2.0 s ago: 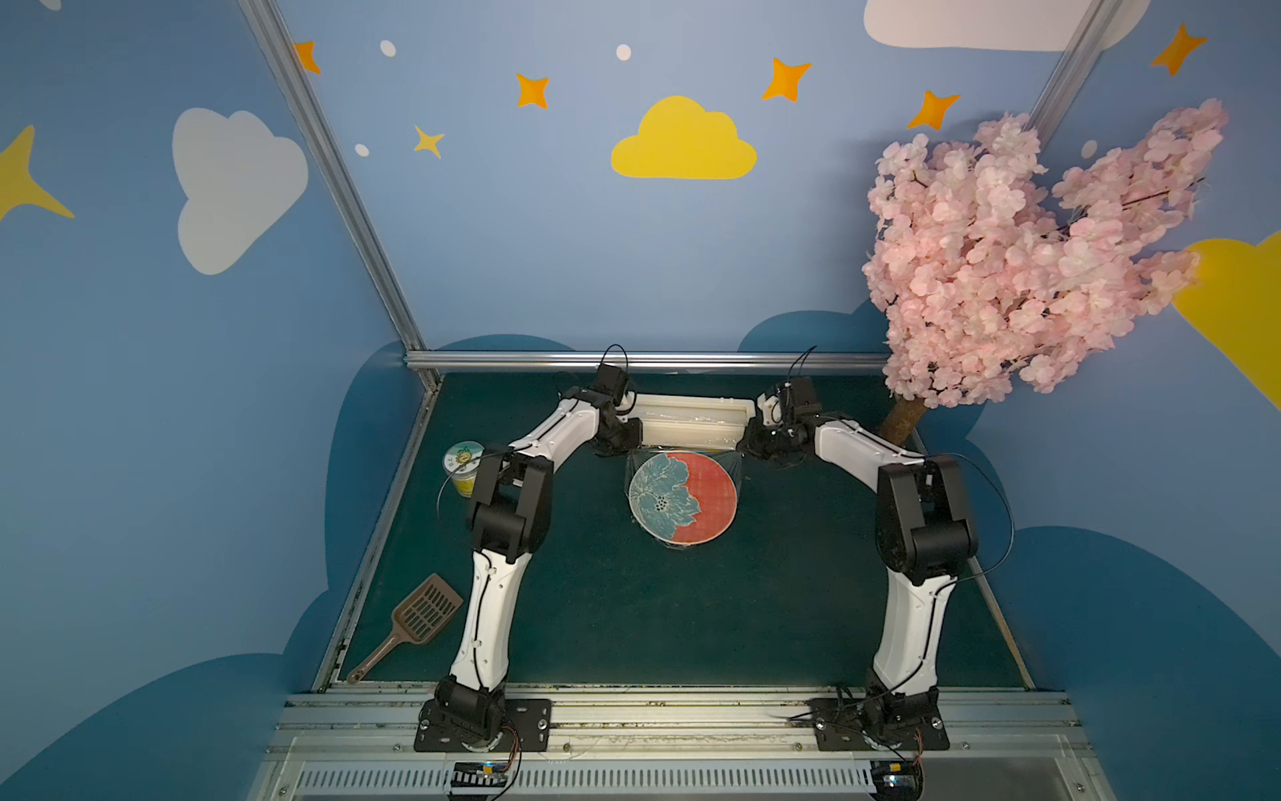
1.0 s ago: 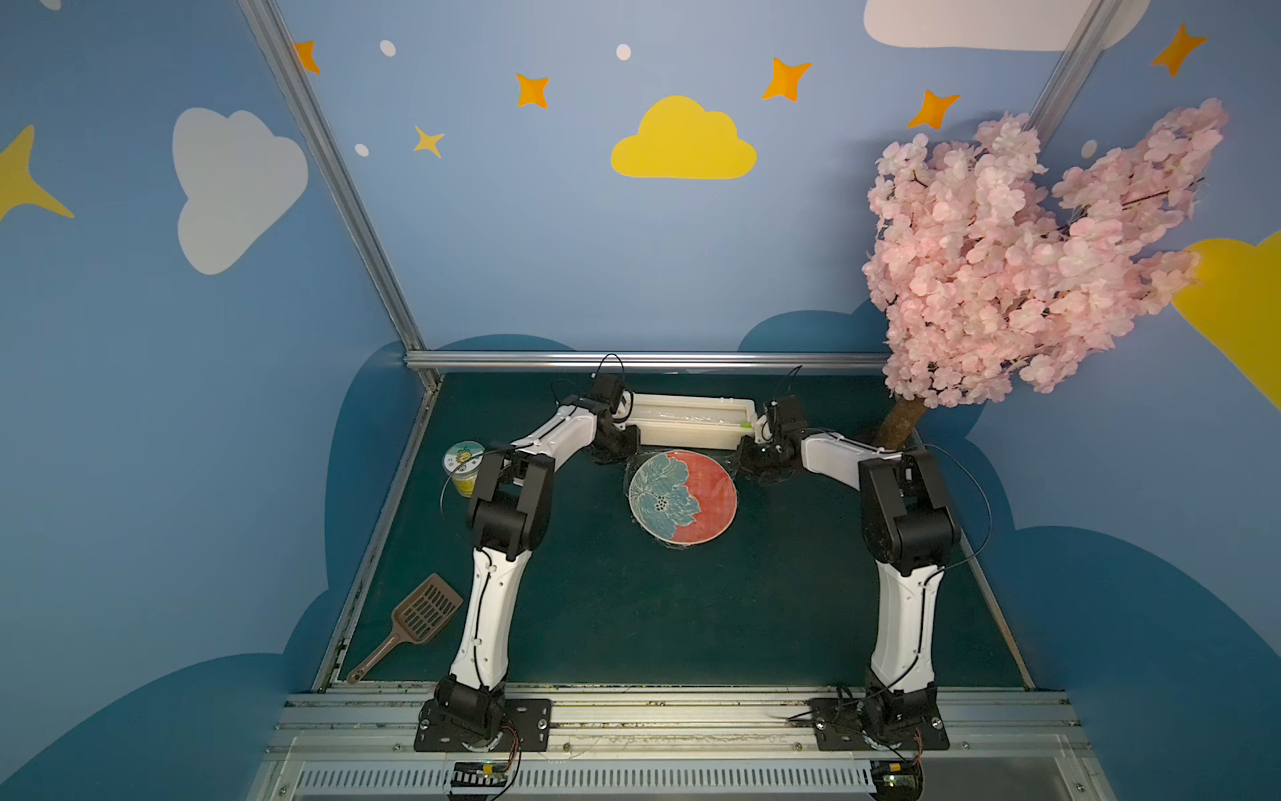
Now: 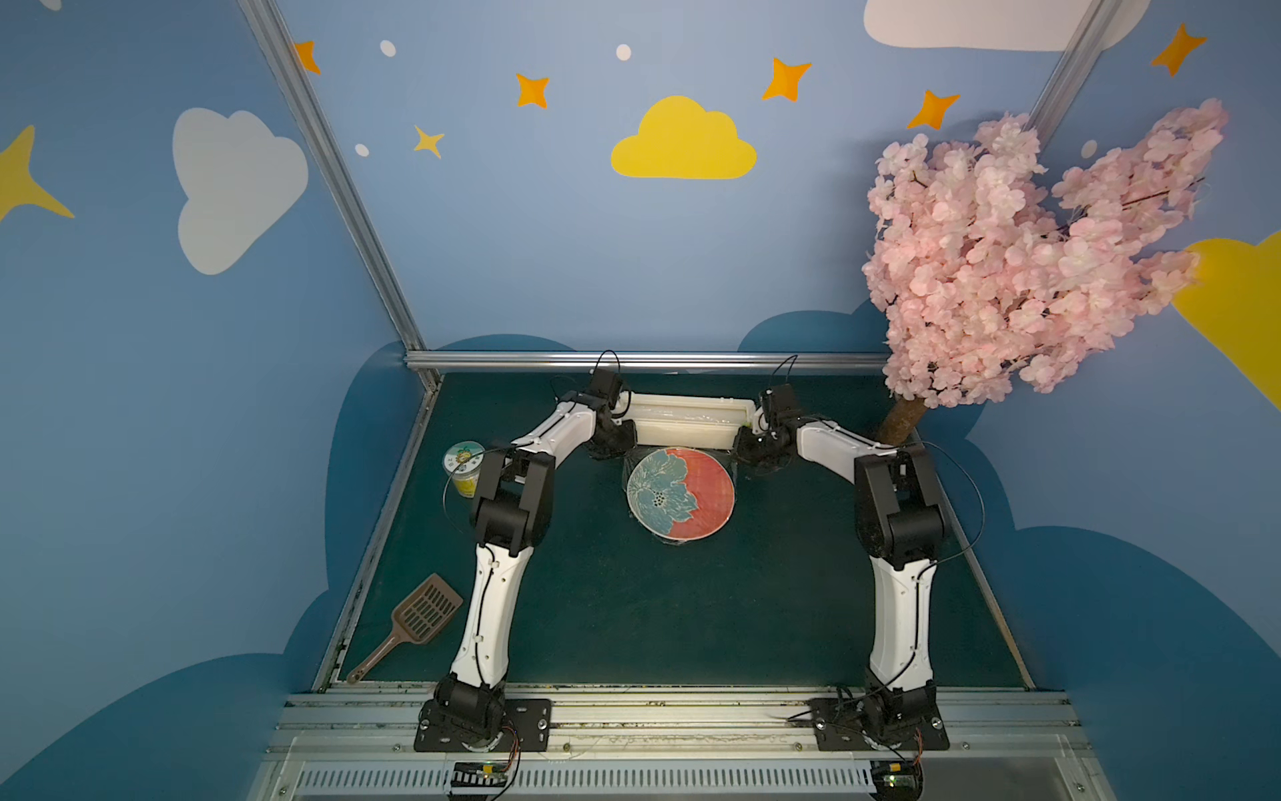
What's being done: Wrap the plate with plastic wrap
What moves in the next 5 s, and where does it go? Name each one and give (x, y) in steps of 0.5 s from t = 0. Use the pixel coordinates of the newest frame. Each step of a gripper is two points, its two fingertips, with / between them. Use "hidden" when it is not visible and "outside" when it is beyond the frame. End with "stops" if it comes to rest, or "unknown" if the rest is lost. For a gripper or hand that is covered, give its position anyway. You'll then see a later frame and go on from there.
red and teal floral plate: (680, 493) (680, 493) (680, 493) (680, 493) (675, 489) (670, 485) (681, 475) (686, 469) stops
clear plastic wrap sheet: (680, 491) (680, 491) (680, 491) (680, 491) (675, 489) (670, 485) (677, 476) (682, 471) stops
robot's left gripper: (625, 451)/(627, 451) (621, 456)/(630, 454) (598, 455)/(621, 449) (614, 469)/(633, 458) (626, 491)/(642, 478) (641, 499)/(653, 485) (617, 485)/(628, 467) (616, 461)/(621, 448) (620, 446)/(622, 442) (623, 454)/(624, 452) (640, 457)/(640, 457)
robot's right gripper: (735, 455)/(735, 455) (730, 460)/(731, 461) (732, 457)/(751, 464) (718, 507)/(736, 518) (696, 502)/(709, 514) (694, 497)/(699, 502) (706, 478)/(707, 480) (719, 473)/(721, 475) stops

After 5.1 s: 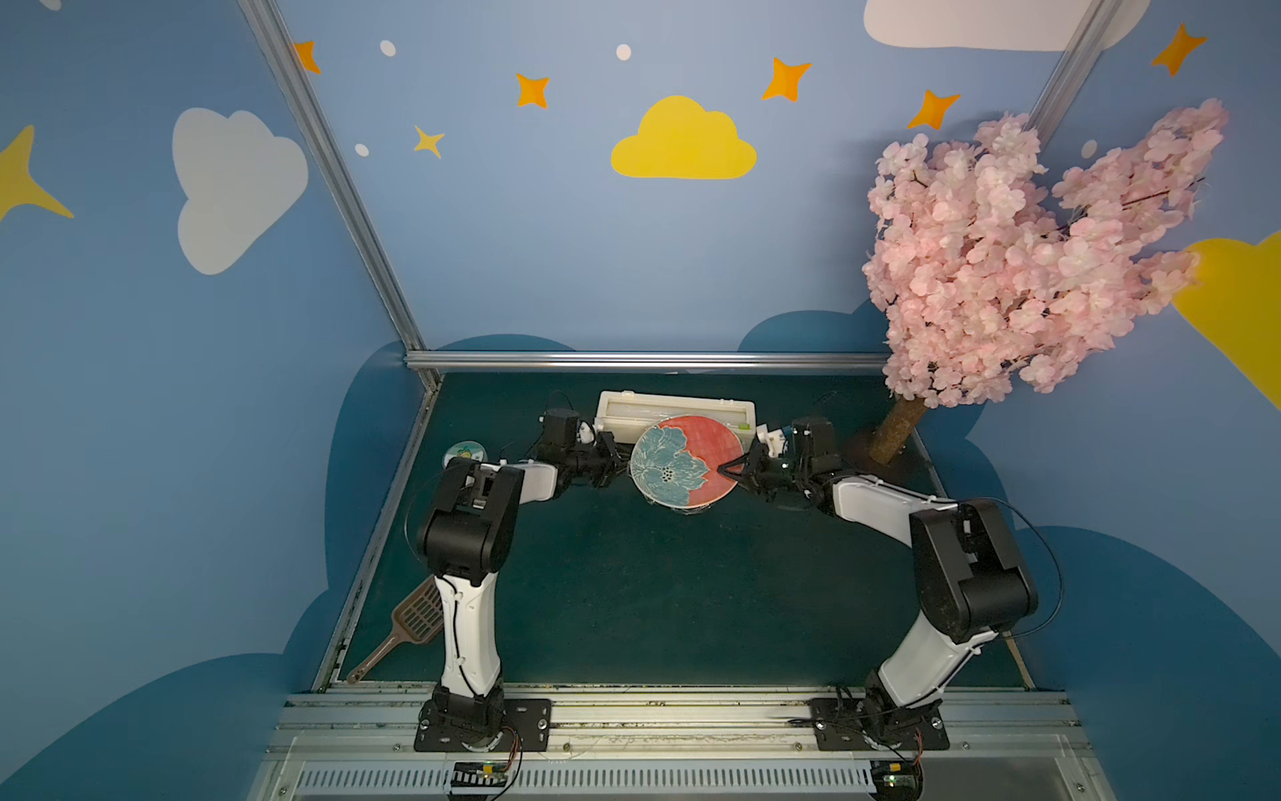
robot's left gripper: (641, 456)/(641, 456) (612, 475)/(618, 459) (614, 446)/(617, 436) (638, 452)/(642, 444) (642, 448)/(643, 446) (635, 454)/(636, 452) (640, 453)/(641, 452) (640, 454)/(641, 454) (641, 451)/(642, 450) (640, 438)/(641, 437) (638, 440)/(643, 436)
robot's right gripper: (718, 467)/(719, 469) (717, 466)/(718, 468) (713, 468)/(714, 470) (709, 467)/(710, 468) (707, 462)/(709, 465) (724, 456)/(735, 467) (718, 420)/(732, 428) (699, 429)/(712, 435) (696, 438)/(709, 444) (687, 436)/(693, 441) (693, 442)/(694, 443)

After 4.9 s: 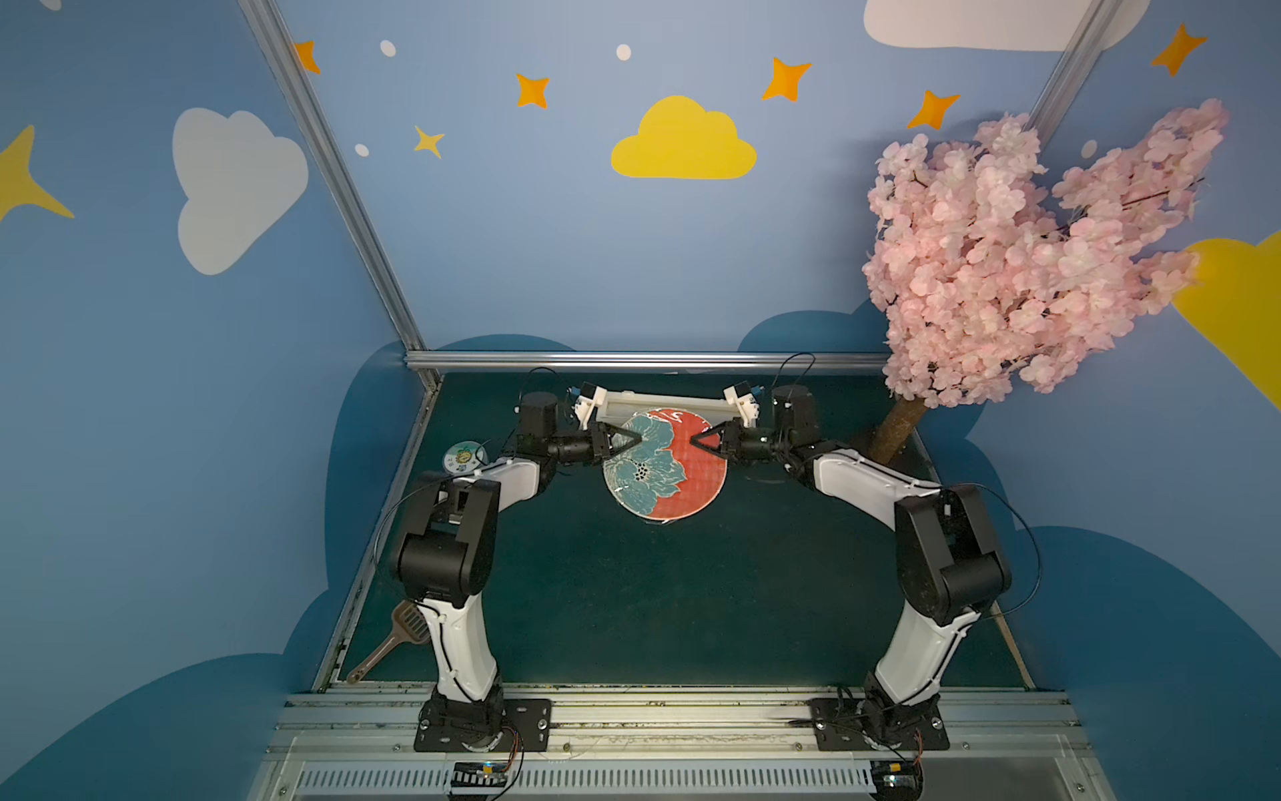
red and teal floral plate: (665, 465) (683, 499) (681, 505) stops
clear plastic wrap sheet: (665, 465) (683, 499) (681, 505) stops
robot's left gripper: (638, 439)/(641, 437) (595, 459)/(615, 444) (619, 516)/(639, 489) (616, 515)/(636, 489) (612, 511)/(635, 487) (597, 508)/(627, 492) (597, 513)/(629, 498) (594, 509)/(627, 493) (548, 464)/(593, 467) (528, 479)/(575, 489) (507, 460)/(560, 470)
robot's right gripper: (691, 440)/(692, 441) (708, 477)/(710, 478) (707, 487)/(709, 489) (706, 496)/(714, 502) (742, 477)/(758, 485) (813, 455)/(839, 462) (826, 494)/(872, 498) stops

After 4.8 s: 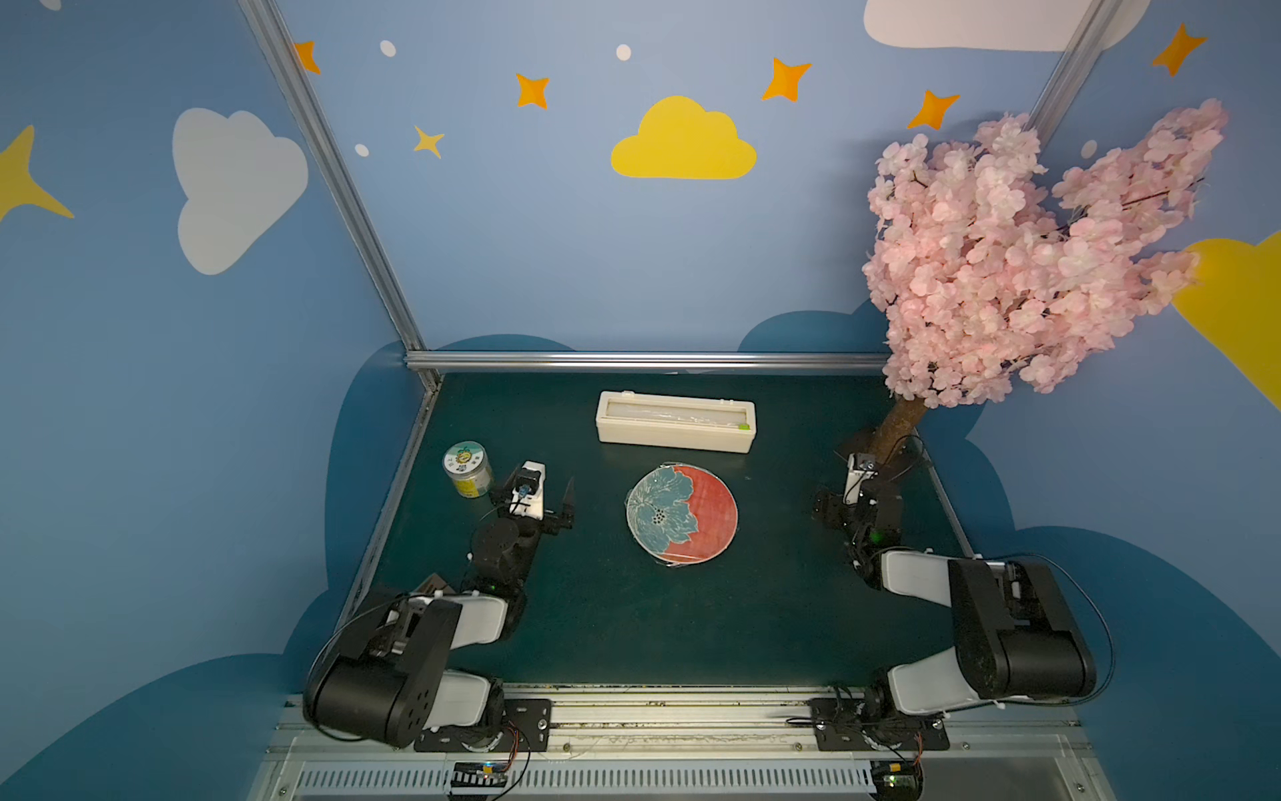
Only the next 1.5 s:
robot's left gripper: (519, 467)/(569, 477) (505, 498)/(554, 504) (495, 475)/(542, 475) (494, 482)/(542, 482)

